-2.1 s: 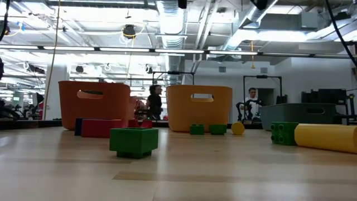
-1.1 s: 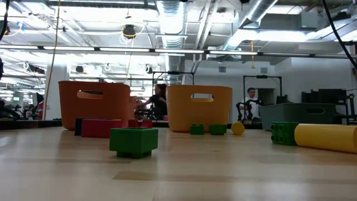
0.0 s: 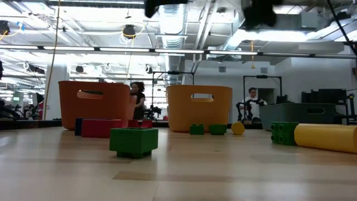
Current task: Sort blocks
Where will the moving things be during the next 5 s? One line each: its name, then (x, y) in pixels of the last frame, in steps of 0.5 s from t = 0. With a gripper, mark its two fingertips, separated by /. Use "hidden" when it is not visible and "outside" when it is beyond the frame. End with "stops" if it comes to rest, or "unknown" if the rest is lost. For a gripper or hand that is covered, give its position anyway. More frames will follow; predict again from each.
robot's left gripper: outside outside outside outside outside (173, 1)/outside (168, 7)/outside stops
robot's right gripper: (243, 27)/(244, 34) (279, 81)/(285, 82) (281, 107)/(286, 106) (282, 112)/(288, 111) (283, 96)/(289, 97) (282, 58)/(272, 62) (287, 65)/(277, 72) (302, 90)/(299, 99) (307, 109)/(306, 114) (313, 135)/(312, 135) (296, 132)/(296, 133)

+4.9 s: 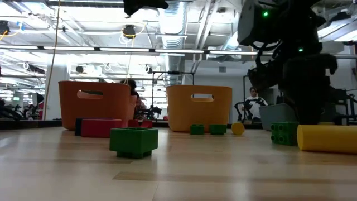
yellow block: (314, 132) (278, 56) hidden hidden hidden hidden hidden hidden hidden hidden hidden
robot's left gripper: (168, 6)/outside (165, 3)/outside (166, 7)/outside (167, 7)/outside (167, 6)/outside (167, 6)/outside (166, 7)/outside (165, 8)/outside (159, 16)/outside stops
robot's right gripper: (302, 138)/(302, 138) (272, 55)/(275, 63) outside outside outside outside (265, 27)/(265, 47) (247, 31)/(242, 50) (252, 35)/(245, 53) (323, 86)/(301, 95) (351, 135)/(320, 133)

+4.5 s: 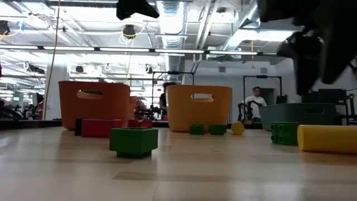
long yellow cylinder block: (331, 139) (331, 139) (329, 137) (320, 73) hidden hidden hidden hidden hidden hidden hidden
robot's left gripper: (159, 16)/outside (159, 16)/outside (157, 17)/outside (158, 18)/outside (159, 23)/(165, 8) (159, 23)/(166, 9) (163, 19)/(171, 4) (163, 18)/(170, 3) (163, 16)/(170, 1) (154, 18)/(161, 2) (147, 16)/outside
robot's right gripper: (323, 86)/(301, 95) (351, 135)/(320, 133) (332, 146)/(321, 144) (289, 70)/(287, 73) outside outside outside outside outside (273, 43)/(276, 56) (243, 39)/(243, 52)

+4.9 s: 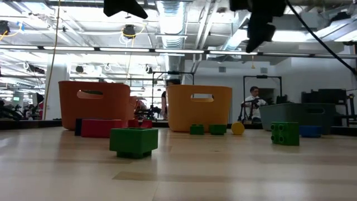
green studded brick: (285, 133) (285, 133) (285, 133) (285, 133) (285, 133) (285, 133) (285, 133) (278, 132) (264, 129) (235, 105) (226, 81)
robot's right gripper: (249, 39)/(249, 52) (245, 45)/(245, 57) (244, 45)/(244, 57) (266, 65)/(260, 77) (292, 94)/(270, 100) (299, 114)/(275, 117) (295, 130)/(273, 130) (285, 132)/(270, 131) (268, 129)/(261, 129) (233, 102)/(231, 103) (225, 79)/(225, 81)

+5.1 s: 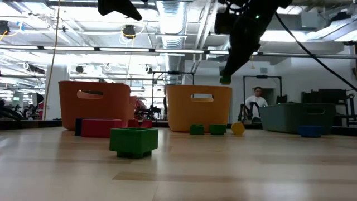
green studded brick: (225, 77) (258, 64) (291, 77) hidden hidden hidden hidden hidden hidden hidden hidden
blue brick: (310, 131) (310, 131) (310, 131) (310, 131) (310, 131) (310, 131) (311, 131) (318, 130) (325, 130) stops
robot's left gripper: (142, 19)/(147, 2) (141, 19)/(147, 3) (146, 15)/outside (145, 16)/outside (145, 16)/outside (146, 16)/outside (145, 14)/outside (138, 14)/outside (138, 13)/outside stops
robot's right gripper: (226, 74)/(225, 77) (254, 58)/(254, 61) (287, 76)/(291, 76) (286, 108)/(293, 107) (283, 78)/(281, 80) (317, 83)/(296, 85) (322, 116)/(301, 115) (331, 132)/(310, 130) (335, 134)/(316, 132) (332, 103)/(312, 103) (342, 110)/(320, 110)

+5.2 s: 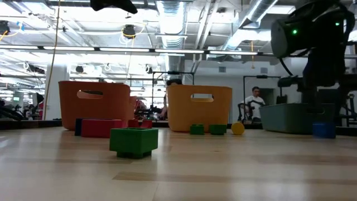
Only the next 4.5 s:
blue brick: (324, 130) (325, 130) (302, 114) (239, 73) hidden hidden hidden hidden hidden hidden
robot's left gripper: (137, 12)/outside (136, 10)/outside (136, 10)/outside (136, 10)/outside (134, 8)/outside (126, 9)/outside (103, 33)/(101, 17) (102, 91)/(84, 87) (122, 102)/(108, 97) (114, 121)/(100, 119)
robot's right gripper: (337, 116)/(318, 114) (338, 133)/(319, 131) (315, 122)/(308, 121) (231, 62)/(229, 61) (193, 69)/(194, 71) (201, 84)/(204, 87) (198, 17)/(202, 29) outside/(203, 6) outside/(210, 2) outside

